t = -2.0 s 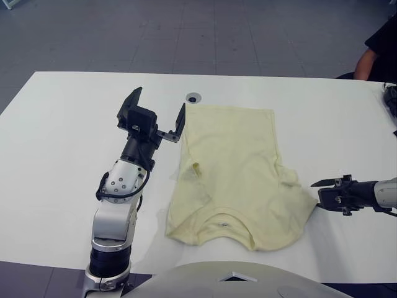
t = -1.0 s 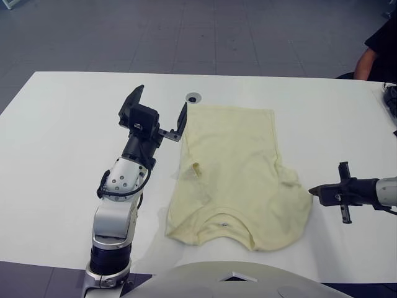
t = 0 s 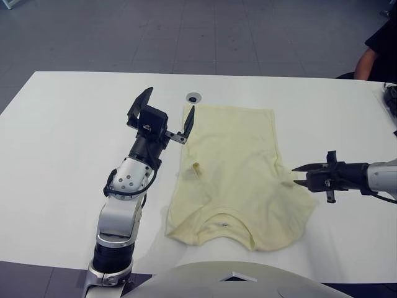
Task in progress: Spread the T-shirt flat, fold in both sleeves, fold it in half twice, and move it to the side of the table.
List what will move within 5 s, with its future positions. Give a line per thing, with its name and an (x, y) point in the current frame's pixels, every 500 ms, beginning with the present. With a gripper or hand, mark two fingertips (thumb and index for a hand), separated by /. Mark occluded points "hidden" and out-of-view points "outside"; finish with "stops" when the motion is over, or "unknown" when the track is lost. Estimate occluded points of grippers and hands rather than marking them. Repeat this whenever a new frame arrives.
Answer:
right gripper: (292, 170)/(293, 181) (312, 173)/(318, 200) (310, 177)/(317, 202) (309, 182)/(316, 205) (309, 189)/(314, 205) (309, 196)/(313, 202) (290, 193)/(293, 197) (265, 187)/(269, 191) (250, 187)/(255, 190) (245, 189)/(249, 193) (248, 181)/(250, 194)

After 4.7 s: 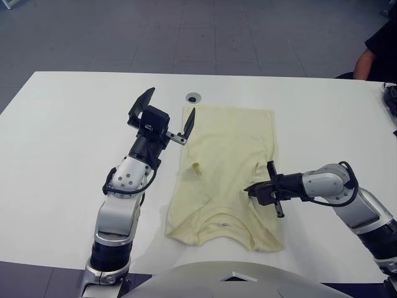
pale yellow T-shirt: (227, 178) (227, 178) (227, 178) (227, 178) (227, 178) (227, 178) (226, 179) (223, 188) (222, 189) (222, 184) (220, 162)
left gripper: (154, 88)/(195, 107) (162, 92)/(200, 114) (177, 146)/(199, 180) (183, 202)/(189, 245) (180, 216)/(181, 248) (183, 220)/(182, 235) (181, 222)/(180, 227) (180, 241)/(178, 247) (166, 232)/(164, 240) (170, 204)/(169, 211) (175, 131)/(176, 137)
right gripper: (243, 190)/(247, 194) (252, 175)/(252, 194) (263, 193)/(254, 227) (273, 217)/(264, 258) (274, 222)/(270, 257) (273, 226)/(272, 245) (273, 232)/(274, 237) (272, 234)/(275, 240) (292, 235)/(293, 243) (287, 205)/(288, 213) (272, 138)/(270, 145)

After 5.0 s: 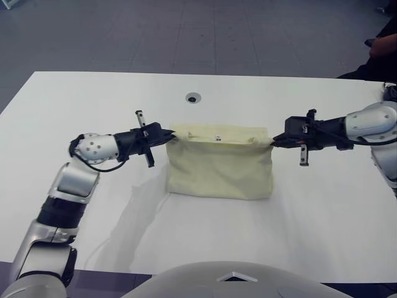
pale yellow T-shirt: (220, 162) (221, 155) (220, 153) (220, 153) (226, 157) (241, 168) (256, 180) (259, 182) (258, 182) (248, 183) (225, 185)
left gripper: (175, 131)/(176, 137) (184, 124)/(185, 128) (181, 123)/(182, 128) (179, 107)/(189, 118) (167, 101)/(186, 117) (158, 98)/(181, 116) (149, 94)/(176, 115) (165, 109)/(188, 132) (190, 128)/(208, 154) (169, 107)/(195, 129) (144, 88)/(177, 105)
right gripper: (272, 138)/(270, 145) (261, 129)/(258, 132) (259, 128)/(257, 132) (258, 119)/(249, 129) (262, 122)/(253, 138) (270, 138)/(269, 162) (278, 154)/(285, 186) (270, 157)/(277, 192) (274, 141)/(277, 177) (255, 169)/(268, 201) (224, 175)/(233, 209)

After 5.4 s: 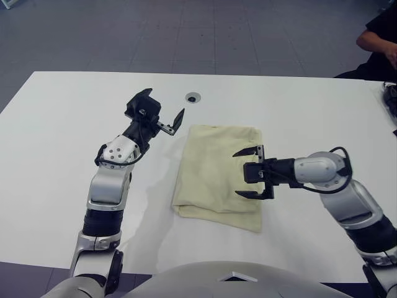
pale yellow T-shirt: (221, 176) (221, 176) (221, 176) (221, 174) (221, 174) (221, 174) (221, 174) (221, 174) (220, 174) (219, 191) (218, 200)
left gripper: (152, 88)/(184, 108) (169, 126)/(188, 155) (183, 158)/(192, 195) (181, 159)/(191, 196) (182, 167)/(189, 203) (192, 183)/(190, 218) (193, 194)/(190, 217) (188, 203)/(187, 210) (186, 204)/(185, 208) (185, 224)/(184, 229) (184, 222)/(184, 228)
right gripper: (232, 156)/(234, 191) (240, 180)/(242, 217) (245, 198)/(247, 233) (247, 203)/(247, 220) (250, 209)/(251, 215) (250, 209)/(251, 215) (249, 210)/(250, 217) (248, 212)/(249, 219) (247, 213)/(248, 220) (258, 225)/(260, 233) (264, 220)/(266, 228)

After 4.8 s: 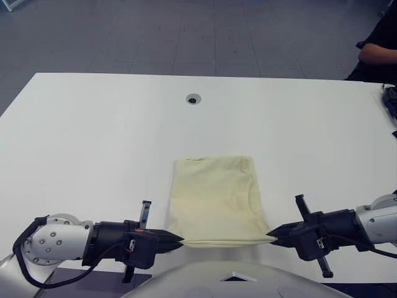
pale yellow T-shirt: (218, 204) (218, 194) (218, 184) (217, 181) (220, 177) (220, 176) (221, 175) (222, 173) (224, 170) stops
left gripper: (184, 239)/(184, 245) (184, 197)/(184, 202) (183, 156)/(184, 160) (185, 143)/(188, 149) (181, 120)/(189, 132) (174, 111)/(188, 128) (167, 103)/(188, 124) (162, 97)/(188, 122) (165, 100)/(190, 125) (170, 104)/(195, 130) (174, 126)/(193, 151)
right gripper: (266, 234)/(269, 242) (261, 198)/(261, 206) (257, 163)/(254, 169) (255, 158)/(250, 165) (254, 148)/(246, 160) (253, 141)/(241, 156) (253, 133)/(237, 152) (254, 126)/(234, 148) (256, 125)/(235, 146) (257, 125)/(235, 144) (241, 123)/(220, 146)
human hand: outside outside (396, 65)/(395, 74) (396, 64)/(393, 73) outside outside outside outside outside outside (396, 43)/(396, 50)

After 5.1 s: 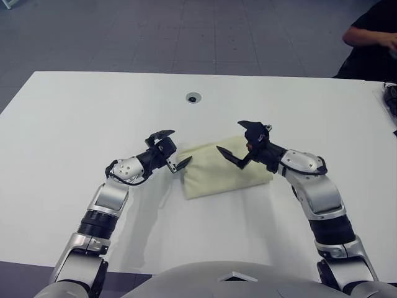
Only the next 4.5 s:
pale yellow T-shirt: (225, 168) (223, 167) (223, 168) (222, 172) (222, 175) (223, 172) (249, 154) (285, 147) (316, 153) (327, 155)
left gripper: (175, 131)/(192, 156) (173, 128)/(190, 153) (168, 117)/(186, 143) (166, 112)/(184, 137) (143, 83)/(171, 103) (132, 62)/(168, 79) (135, 61)/(172, 80) (129, 66)/(166, 85) (120, 73)/(156, 92) (113, 71)/(151, 89)
right gripper: (238, 122)/(216, 146) (214, 148)/(205, 178) (208, 156)/(204, 188) (211, 160)/(206, 193) (215, 142)/(205, 173) (210, 145)/(203, 175) (241, 138)/(226, 157) (289, 130)/(264, 136) (330, 137)/(299, 131) (362, 111)/(323, 105)

